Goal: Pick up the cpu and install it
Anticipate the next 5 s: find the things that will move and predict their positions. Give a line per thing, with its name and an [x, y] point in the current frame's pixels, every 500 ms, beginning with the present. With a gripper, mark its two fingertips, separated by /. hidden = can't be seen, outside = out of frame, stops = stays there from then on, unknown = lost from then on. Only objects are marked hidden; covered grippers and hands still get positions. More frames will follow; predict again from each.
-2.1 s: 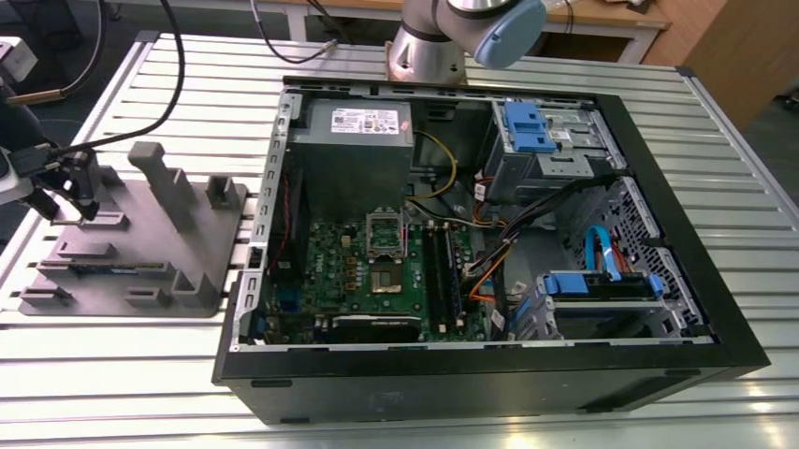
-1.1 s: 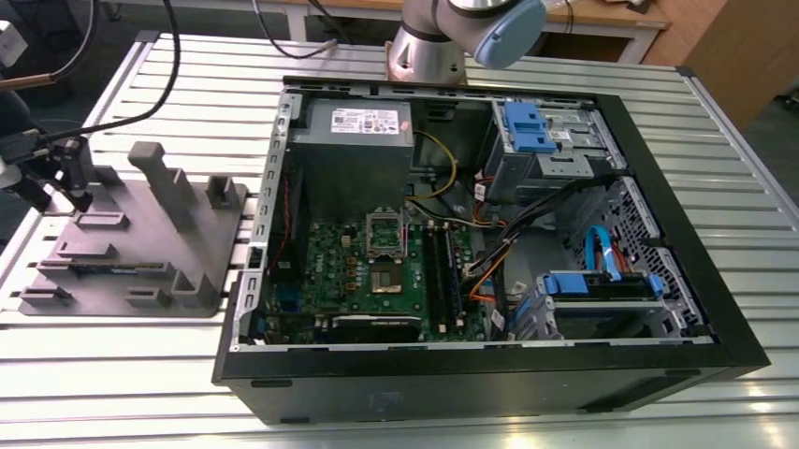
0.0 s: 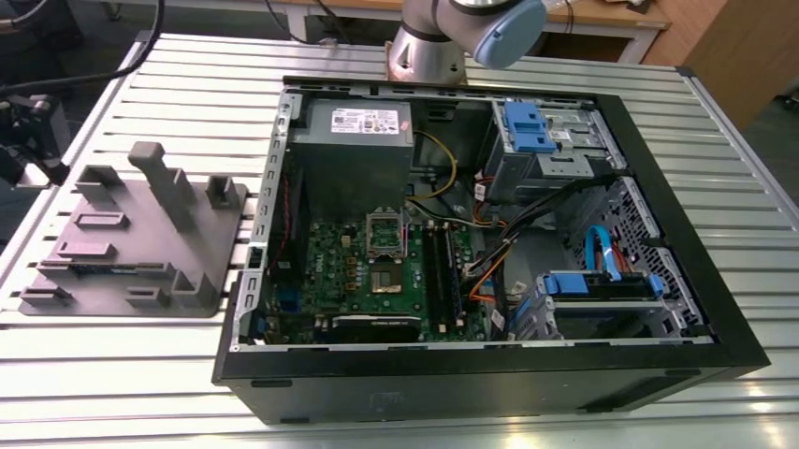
square silver CPU: [32, 176] [19, 162] [8, 149] [0, 138] [0, 135] stops
gripper: [64, 197]/[27, 199] [51, 183]/[13, 185] [40, 171]/[0, 172] [32, 162]/outside [26, 156]/outside [25, 154]/outside [25, 154]/outside [28, 154]/outside stops

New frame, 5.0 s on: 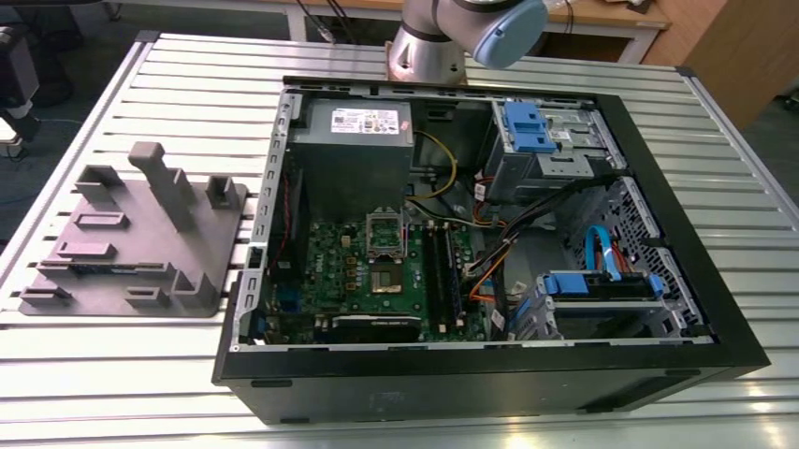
square silver CPU: [1, 131] [8, 132] [14, 132] [27, 132] [41, 132] [55, 133] [69, 133] [86, 133] [104, 134] [124, 135] [145, 136]
gripper: [33, 154]/outside [35, 154]/outside [46, 154]/[5, 155] [60, 154]/[18, 155] [73, 154]/[31, 155] [86, 154]/[44, 155] [99, 155]/[58, 155] [115, 155]/[74, 156] [134, 155]/[93, 156] [153, 155]/[113, 156] [173, 155]/[133, 156]

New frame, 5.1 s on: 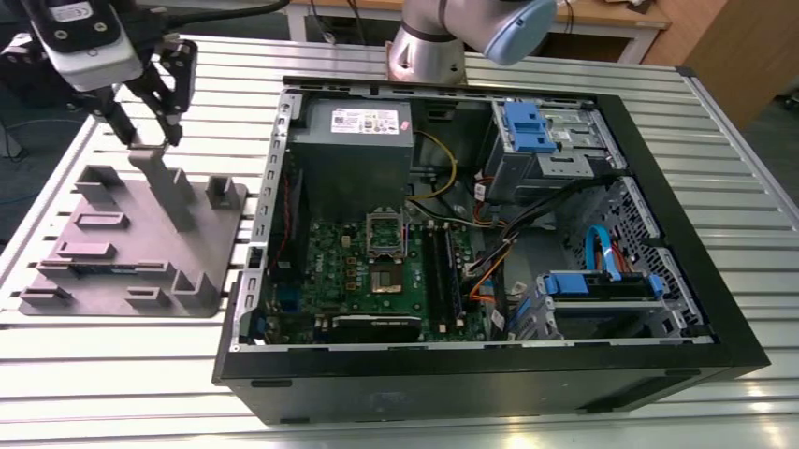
square silver CPU: [150, 136] [170, 137] [190, 137] [207, 138] [227, 139] [247, 140] [269, 140] [292, 141] [315, 142] [336, 143] [355, 144]
gripper: [177, 155]/[137, 156] [196, 155]/[156, 156] [215, 155]/[176, 156] [234, 155]/[194, 156] [252, 156]/[213, 156] [272, 156]/[233, 156] [293, 156]/[255, 156] [315, 156]/[277, 156] [337, 156]/[300, 156] [360, 156]/[322, 156] [381, 157]/[344, 156]

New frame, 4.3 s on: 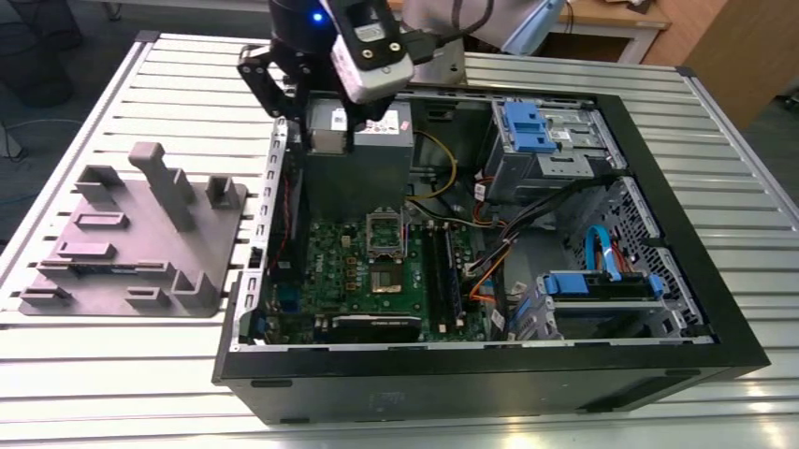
square silver CPU: [328, 142] [348, 143] [367, 144] [378, 145] [378, 145] [378, 147] [378, 149] [378, 150] [378, 150] [378, 155] [377, 162]
gripper: [351, 156]/[314, 156] [373, 157]/[336, 156] [392, 157]/[355, 156] [399, 157]/[362, 157] [399, 157]/[362, 157] [399, 160]/[362, 159] [399, 162]/[362, 161] [399, 162]/[362, 162] [399, 162]/[362, 162] [399, 168]/[363, 168] [398, 175]/[363, 175]

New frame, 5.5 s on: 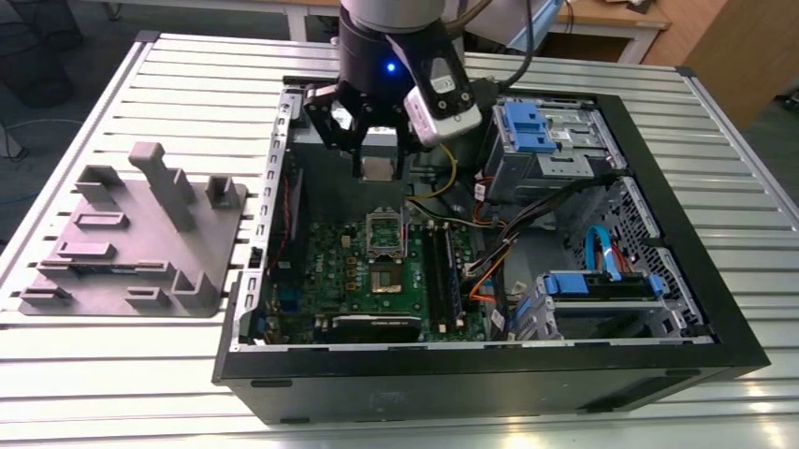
square silver CPU: [377, 170] [377, 179] [376, 190] [376, 200] [376, 208] [376, 210] [376, 213] [376, 216] [376, 219] stops
gripper: [398, 184]/[363, 184] [398, 193]/[363, 193] [398, 203]/[363, 203] [398, 211]/[363, 211] [398, 222]/[363, 222] [397, 229]/[363, 229] [397, 230]/[363, 230] [397, 230]/[364, 231] [398, 232]/[364, 233] stops

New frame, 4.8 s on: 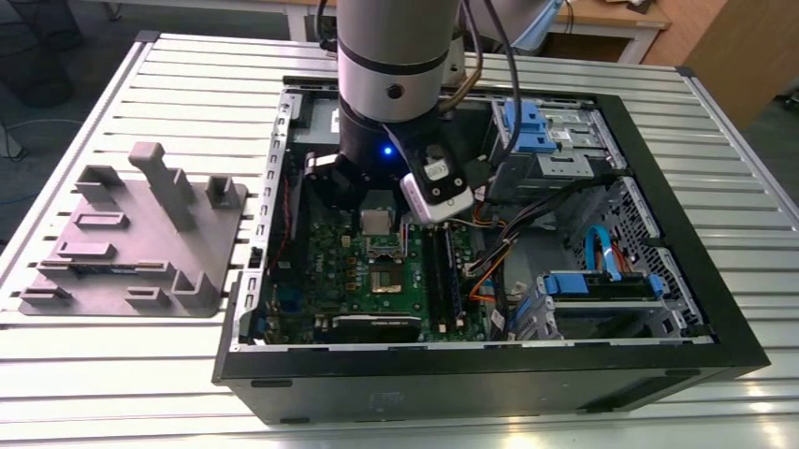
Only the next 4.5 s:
square silver CPU: [376, 223] [376, 226] [378, 229] [381, 233] [381, 235] [382, 237] [381, 239] [381, 243] [381, 248] [380, 253]
gripper: [398, 236]/[364, 236] [397, 239]/[364, 240] [399, 242]/[365, 243] [402, 245]/[369, 246] [403, 248]/[370, 249] [403, 249]/[370, 249] [402, 251]/[370, 252] [402, 256]/[370, 256] [401, 260]/[370, 261] [401, 264]/[370, 265]

